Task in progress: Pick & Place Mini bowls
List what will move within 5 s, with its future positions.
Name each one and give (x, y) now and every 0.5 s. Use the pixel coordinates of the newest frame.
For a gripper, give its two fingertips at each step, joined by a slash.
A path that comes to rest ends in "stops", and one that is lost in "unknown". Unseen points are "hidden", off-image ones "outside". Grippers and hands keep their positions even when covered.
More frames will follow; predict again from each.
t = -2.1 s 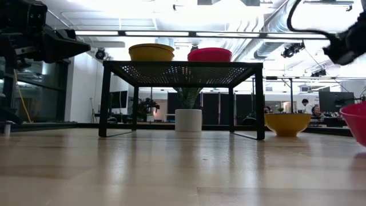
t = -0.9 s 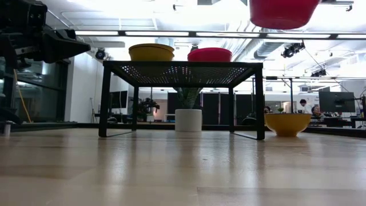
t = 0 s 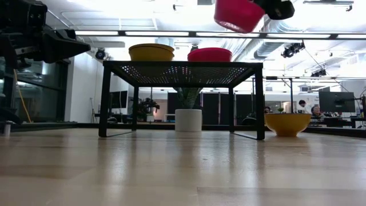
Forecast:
pink bowl: (239, 14) (212, 24) (210, 33) (209, 42) (209, 45) (210, 47) (209, 49) (210, 52) stops
robot's right gripper: (251, 22)/(251, 22) (229, 31)/(229, 31) (225, 41)/(225, 41) (225, 44)/(225, 44) (230, 44)/(230, 44) (230, 47)/(230, 47) (229, 51)/(229, 51) (228, 51)/(231, 51) (228, 46)/(234, 48) (234, 39)/(240, 41) (249, 46)/(252, 48)

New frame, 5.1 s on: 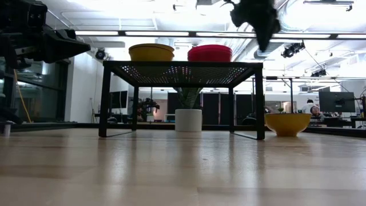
robot's right gripper: (262, 49)/(263, 52) (300, 66)/(300, 67) (294, 90)/(292, 91) (294, 102)/(290, 102) (294, 106)/(291, 107) (297, 98)/(297, 99) (302, 95)/(309, 95) (302, 100)/(311, 99) (301, 107)/(315, 105) (300, 109)/(314, 107) (303, 121)/(317, 121)

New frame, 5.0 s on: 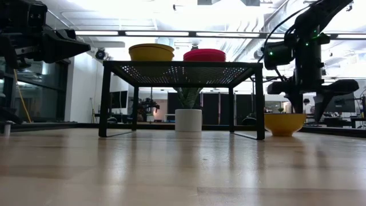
yellow bowl with patterned interior: (283, 124) (285, 124) (284, 122) (295, 101) (302, 74) (279, 47) (254, 42) (253, 43) (249, 37) (237, 30) (230, 34)
robot's left gripper: (88, 50)/(88, 50) (88, 51)/(88, 51) (88, 50)/(88, 50) (88, 51)/(88, 51) (88, 51)/(88, 51) (88, 51)/(88, 51) (88, 51)/(88, 51) (87, 48)/(87, 48) (90, 17)/(90, 17) (95, 7)/(95, 7) outside
robot's right gripper: (303, 121)/(317, 121) (306, 121)/(312, 121) (312, 116)/(312, 116) (326, 100)/(326, 100) (325, 68)/(325, 68) (297, 38)/(297, 38) (274, 35)/(274, 35) (273, 36)/(273, 36) (268, 31)/(268, 31) (257, 23)/(257, 23) (247, 29)/(247, 29)

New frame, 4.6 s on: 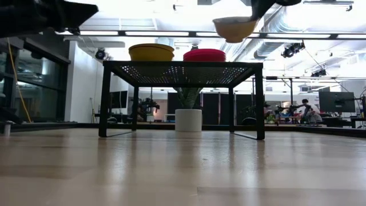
yellow bowl with patterned interior: (235, 29) (229, 35) (230, 36) (227, 35) (224, 27) (220, 17) (221, 15) (221, 15) (215, 13) (210, 11) (210, 10)
robot's left gripper: (97, 6)/(97, 6) outside outside outside outside (197, 12)/(202, 7) (198, 14)/(204, 9) (196, 15)/(203, 11) (196, 15)/(204, 10) (196, 14)/(198, 13) (197, 15)/(197, 15)
robot's right gripper: (254, 24)/(254, 24) (248, 30)/(248, 30) (247, 32)/(247, 32) (243, 30)/(243, 30) (238, 23)/(238, 23) (235, 13)/(235, 13) (234, 10)/(234, 10) (238, 12)/(238, 12) (231, 8)/(231, 8) (228, 6)/(228, 6) (226, 6)/(227, 7)

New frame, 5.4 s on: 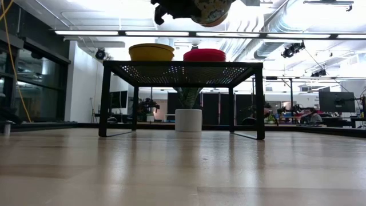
yellow bowl with patterned interior: (210, 7) (204, 4) (183, 2) (153, 0) (146, 7) (145, 15) (143, 24) (146, 33) (147, 39) (150, 47) (151, 49)
robot's left gripper: (199, 13)/(199, 13) (193, 9)/(193, 8) (176, 7)/(176, 7) (147, 2)/(147, 2) (138, 12)/(138, 12) (142, 28)/(142, 27) (135, 35)/(135, 35) (138, 45)/(139, 44) (138, 47)/(138, 46) (141, 54)/(141, 54) (141, 54)/(141, 54)
robot's right gripper: (223, 2)/(230, 5) outside outside outside (267, 14)/(271, 15) (273, 20)/(277, 23) (276, 17)/(279, 21) stops

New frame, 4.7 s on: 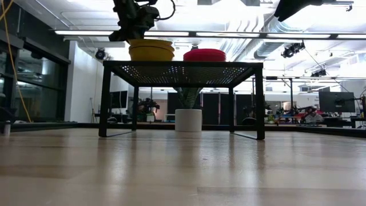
robot's left gripper: (141, 54)/(141, 54) (141, 54)/(142, 54) (141, 54)/(143, 52) (142, 53)/(145, 51) (142, 53)/(145, 51) (143, 43)/(146, 41) (143, 38)/(144, 37) (160, 31)/(160, 30) (161, 25)/(160, 23) (154, 23)/(154, 22) (154, 37)/(154, 36)
robot's right gripper: (275, 17)/(279, 20) (275, 17)/(279, 20) (276, 17)/(279, 20) (276, 17)/(280, 21) (277, 17)/(280, 21) (277, 17)/(280, 21) (278, 17)/(281, 21) (288, 12)/(291, 17) (293, 8)/(297, 13) (294, 10)/(298, 14) (292, 8)/(296, 13)

